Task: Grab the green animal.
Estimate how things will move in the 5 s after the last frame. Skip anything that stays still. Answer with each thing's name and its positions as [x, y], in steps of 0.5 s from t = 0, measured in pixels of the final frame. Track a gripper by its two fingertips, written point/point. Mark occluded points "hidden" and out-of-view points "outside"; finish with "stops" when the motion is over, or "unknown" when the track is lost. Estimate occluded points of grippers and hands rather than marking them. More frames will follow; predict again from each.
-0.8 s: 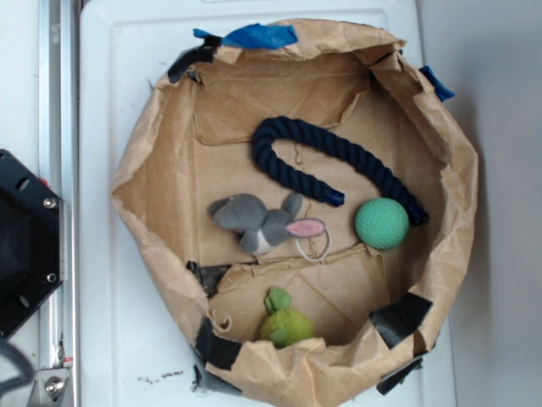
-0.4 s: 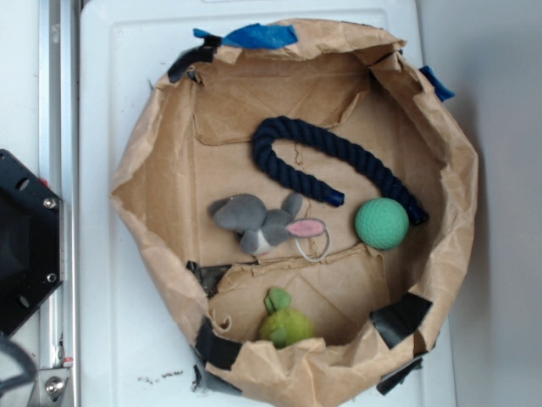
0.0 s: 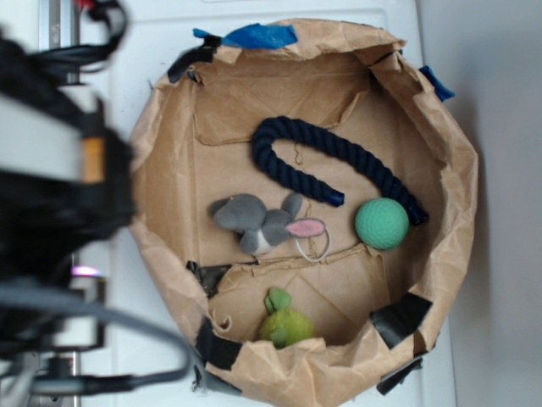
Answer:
robot's right gripper: [114, 176]/[103, 309] [268, 202]/[228, 310] [321, 218]/[261, 298] [323, 209]/[264, 287] [349, 222]/[269, 276] [363, 220]/[273, 253] [364, 254]/[280, 269] [332, 315]/[255, 316] [317, 346]/[240, 346] [319, 399]/[244, 400] [298, 402]/[245, 403]

